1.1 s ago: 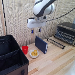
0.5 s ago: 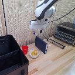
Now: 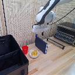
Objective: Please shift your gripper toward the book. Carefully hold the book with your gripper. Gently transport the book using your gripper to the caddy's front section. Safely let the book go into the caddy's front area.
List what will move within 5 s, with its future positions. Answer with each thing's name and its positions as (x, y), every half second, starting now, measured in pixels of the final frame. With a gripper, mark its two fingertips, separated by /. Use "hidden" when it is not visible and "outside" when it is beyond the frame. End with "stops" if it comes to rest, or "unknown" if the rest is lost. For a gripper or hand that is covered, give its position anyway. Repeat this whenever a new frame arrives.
dark blue book: (41, 45) (41, 45) (42, 45) (42, 45) (41, 45) (40, 43) (40, 39) (42, 34) (43, 30) (43, 25) (43, 19)
gripper: (42, 35)/(37, 36) (43, 38)/(38, 39) (44, 42)/(39, 43) (43, 42)/(39, 43) (41, 42)/(39, 43) (40, 42)/(38, 42) (40, 35)/(38, 35) (42, 32)/(40, 33) (43, 29)/(40, 29) (44, 22)/(41, 22) (43, 18)/(40, 18)

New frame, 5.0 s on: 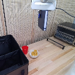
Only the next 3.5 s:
dark blue book: (43, 19) (38, 21) (34, 23) (29, 26) (23, 32) (18, 39) (13, 45) (12, 49)
gripper: (43, 18)/(40, 18) (40, 18)/(37, 17) (36, 20)/(34, 19) (32, 23)/(30, 23) (28, 27)/(25, 27) (23, 33)/(21, 32) (18, 39)/(17, 38) (18, 43)/(16, 41)

